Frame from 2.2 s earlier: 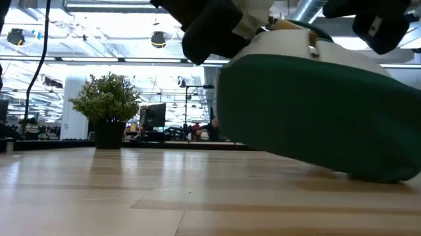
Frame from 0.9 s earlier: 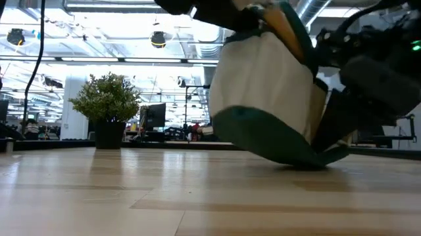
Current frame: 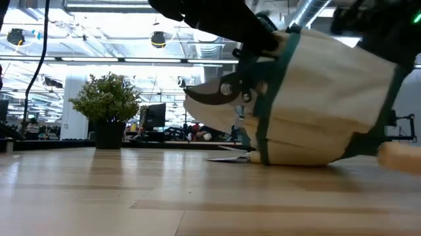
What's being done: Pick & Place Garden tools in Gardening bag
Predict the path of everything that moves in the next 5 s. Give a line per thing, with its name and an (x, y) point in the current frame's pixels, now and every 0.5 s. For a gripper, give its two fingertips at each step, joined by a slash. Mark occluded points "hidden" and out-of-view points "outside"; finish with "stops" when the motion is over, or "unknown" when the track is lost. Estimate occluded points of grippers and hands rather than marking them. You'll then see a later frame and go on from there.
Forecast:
canvas gardening bag with green trim: (317, 98) (320, 100) (318, 109) (314, 112) (313, 113) (316, 112) (322, 110) (318, 106) (313, 105) (326, 103) (330, 105)
wooden-handled garden tool: (404, 158) (404, 159) (401, 160) (403, 166) (403, 168) (403, 161) (403, 160) (403, 165) (403, 168) (403, 166) (403, 162)
pruning shears: (258, 93) (259, 96) (257, 96) (257, 96) (255, 98) (259, 93) (269, 83) (281, 67) (294, 58) (312, 57) (332, 54)
left gripper: (279, 42)/(275, 50) (280, 47)/(275, 54) (284, 45)/(278, 52) (251, 25)/(247, 34) (195, 67)/(192, 71) (211, 123)/(207, 129) (252, 110)/(249, 117) (270, 88)/(268, 96) (274, 74)/(271, 82) (280, 70)/(278, 80) (297, 60)/(294, 69)
right gripper: (352, 82)/(362, 88) (340, 66)/(350, 72) (365, 125)/(375, 130) (359, 129)/(367, 135) (359, 130)/(367, 136) (361, 130)/(370, 137) (369, 132)/(377, 138) (360, 134)/(370, 141) (341, 119)/(351, 128) (348, 99)/(357, 108) (355, 108)/(363, 117)

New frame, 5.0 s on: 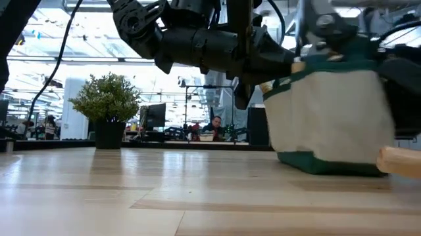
canvas gardening bag with green trim: (330, 105) (314, 102) (328, 102) (346, 101) (350, 100) stops
wooden-handled garden tool: (403, 162) (403, 164) (403, 164) (403, 163) (403, 165) (403, 167) (403, 165) (402, 165) (397, 166) (391, 163) hidden
pruning shears: (332, 54) (309, 55) (321, 55) (342, 53) stops
left gripper: (297, 60)/(294, 69) (289, 71)/(286, 80) (291, 74)/(286, 84) (291, 69)/(288, 77) (285, 65)/(282, 70) (266, 51)/(263, 57) (244, 21)/(242, 27) (230, 6)/(228, 11) (229, 10)/(226, 16) stops
right gripper: (355, 108)/(363, 117) (342, 92)/(350, 100) (374, 35)/(382, 41) (405, 23)/(413, 29) (411, 26)/(418, 31) outside outside outside outside outside outside

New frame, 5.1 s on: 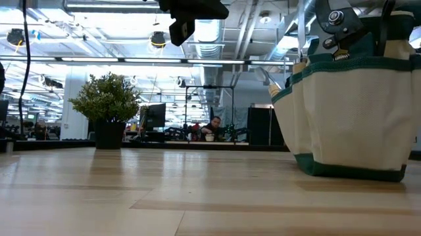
left gripper: (229, 11)/(226, 17) (229, 10)/(226, 16) (229, 9)/(226, 15) (228, 10)/(225, 16) (225, 11)/(223, 17) (222, 14)/(220, 20) (219, 10)/(217, 15) (212, 0)/(209, 1) (212, 0)/(209, 1) (211, 0)/(208, 0) (206, 0)/(203, 0)
right gripper: outside outside (365, 4)/(375, 8) (368, 7)/(378, 11) (369, 13)/(380, 17) (359, 18)/(372, 21) (362, 20)/(375, 23) (362, 20)/(375, 23) (356, 19)/(369, 22) (347, 14)/(361, 18) (347, 7)/(361, 10)

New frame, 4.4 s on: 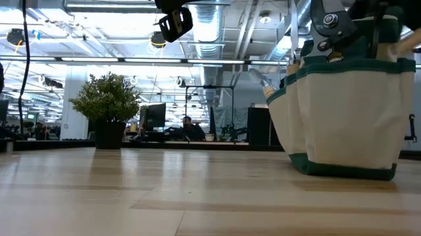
left gripper: (212, 0)/(209, 0) (207, 0)/(204, 0) (204, 0)/(201, 0) (203, 0)/(200, 0) (202, 0)/(199, 0) (201, 0)/(199, 0) (201, 0)/(198, 0) (201, 0)/(198, 0) (201, 0)/(199, 0) (202, 0)/(200, 0) outside
right gripper: (347, 16)/(360, 20) (347, 8)/(361, 11) (349, 7)/(364, 9) (354, 13)/(368, 16) (367, 17)/(380, 20) (385, 20)/(396, 23) (389, 19)/(400, 23) (375, 17)/(388, 21) (365, 15)/(379, 18) (356, 14)/(369, 16) outside

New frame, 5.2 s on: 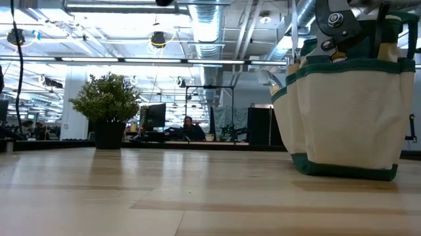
right gripper: outside (359, 20)/(375, 20) (359, 24)/(375, 24) (359, 27)/(375, 27) (354, 24)/(369, 24) (348, 20)/(362, 20) (346, 18)/(359, 18) (346, 18)/(359, 18) (347, 17)/(359, 17) (358, 15)/(370, 16) (373, 15)/(384, 17)

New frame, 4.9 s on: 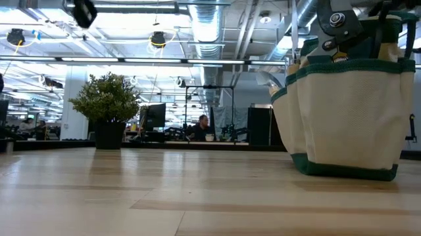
left gripper: outside (99, 22)/(96, 26) (93, 56)/(91, 60) (87, 69)/(84, 74) (93, 71)/(90, 76) (94, 68)/(91, 73) (94, 66)/(92, 71) stops
right gripper: (368, 13)/(380, 14) (391, 25)/(400, 28) (398, 43)/(405, 47) (400, 52)/(407, 56) stops

